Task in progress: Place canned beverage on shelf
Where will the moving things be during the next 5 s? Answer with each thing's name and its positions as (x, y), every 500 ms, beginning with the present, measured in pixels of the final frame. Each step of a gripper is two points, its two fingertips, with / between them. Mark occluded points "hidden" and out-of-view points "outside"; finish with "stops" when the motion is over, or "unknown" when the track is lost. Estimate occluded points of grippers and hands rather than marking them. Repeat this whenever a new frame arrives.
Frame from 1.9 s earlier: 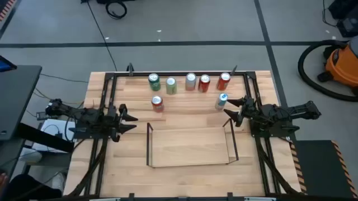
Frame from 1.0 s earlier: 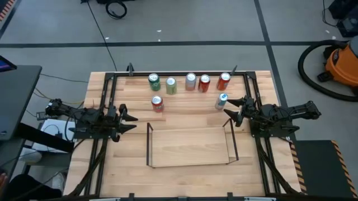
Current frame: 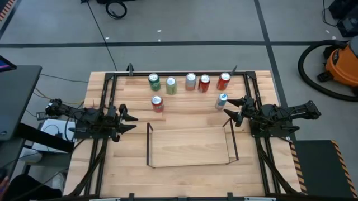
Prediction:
robot's left gripper: (138, 120)/(136, 126) (138, 120)/(136, 126) (138, 120)/(136, 126) (138, 120)/(136, 126) (138, 120)/(136, 126) (138, 120)/(136, 126) (136, 115)/(135, 121) (135, 110)/(134, 116) (139, 108)/(139, 114) (148, 100)/(150, 107) (158, 91)/(160, 97)
robot's right gripper: (224, 109)/(227, 100) (224, 109)/(227, 100) (224, 109)/(227, 100) (224, 109)/(227, 100) (224, 109)/(227, 100) (224, 109)/(227, 100) (224, 108)/(227, 99) (231, 100)/(232, 92) (231, 93)/(235, 88) (221, 104)/(225, 96) (217, 101)/(223, 92)

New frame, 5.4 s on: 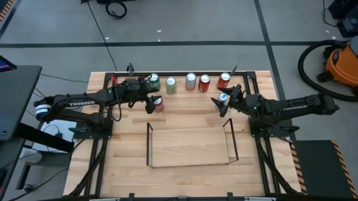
robot's left gripper: (159, 90)/(162, 96) (155, 83)/(159, 88) (153, 79)/(157, 86) (159, 90)/(161, 98) (158, 94)/(160, 105) (159, 95)/(158, 107) (156, 96)/(160, 106) (156, 97)/(163, 105) (157, 96)/(162, 107) (159, 97)/(156, 111) (165, 96)/(158, 108)
robot's right gripper: (211, 97)/(218, 87) (203, 97)/(209, 87) (201, 92)/(207, 81) (199, 92)/(204, 81) (198, 95)/(201, 83) stops

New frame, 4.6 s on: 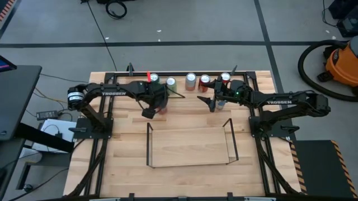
robot's left gripper: (160, 97)/(156, 110) (166, 97)/(159, 109) (164, 100)/(160, 113) (162, 99)/(165, 112) (160, 100)/(165, 113) (161, 101)/(157, 114) (162, 102)/(158, 113) (159, 102)/(164, 111) (159, 103)/(165, 111) (155, 98)/(161, 108) (154, 99)/(158, 109)

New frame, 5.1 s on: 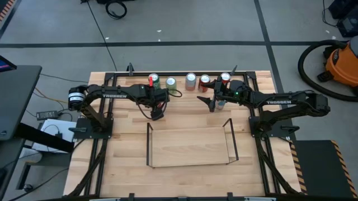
red soda can: (160, 107) hidden hidden hidden (171, 120) (173, 137) (170, 142) hidden hidden hidden hidden
robot's left gripper: (154, 99)/(158, 109) (155, 98)/(159, 109) (154, 100)/(159, 109) (160, 98)/(165, 108) (164, 111)/(170, 120) (164, 129)/(172, 137) (162, 133)/(171, 140) (158, 127)/(167, 134) stops
robot's right gripper: (197, 96)/(201, 85) (197, 96)/(201, 85) (197, 96)/(201, 85) (197, 96)/(201, 85) (197, 97)/(200, 86) (197, 109)/(199, 96) (200, 125)/(198, 111) stops

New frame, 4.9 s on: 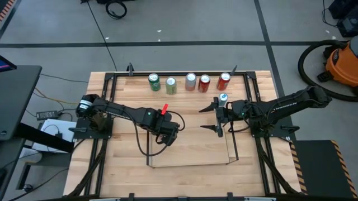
robot's left gripper: (157, 127)/(167, 135) (158, 127)/(169, 136) (159, 127)/(169, 137) (160, 126)/(171, 136) (171, 127)/(172, 142) (172, 123)/(173, 137) (173, 118)/(172, 132) (173, 124)/(171, 137) (175, 124)/(172, 137) (173, 129)/(169, 141) (174, 132)/(168, 143)
robot's right gripper: (200, 126)/(199, 112) (200, 126)/(199, 112) (200, 126)/(199, 112) (200, 126)/(199, 112) (200, 126)/(199, 112) (200, 123)/(199, 109) (198, 114)/(199, 100) stops

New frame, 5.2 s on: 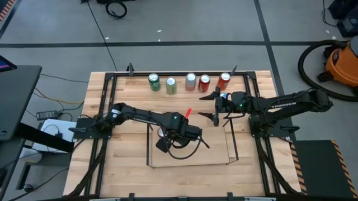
robot's left gripper: (175, 130)/(168, 141) (176, 126)/(169, 136) (179, 118)/(177, 130) (176, 112)/(175, 124) (171, 114)/(170, 126) (174, 106)/(173, 118) (171, 88)/(172, 98) (173, 72)/(176, 81) (171, 72)/(176, 83) (169, 77)/(174, 88) (170, 81)/(174, 89)

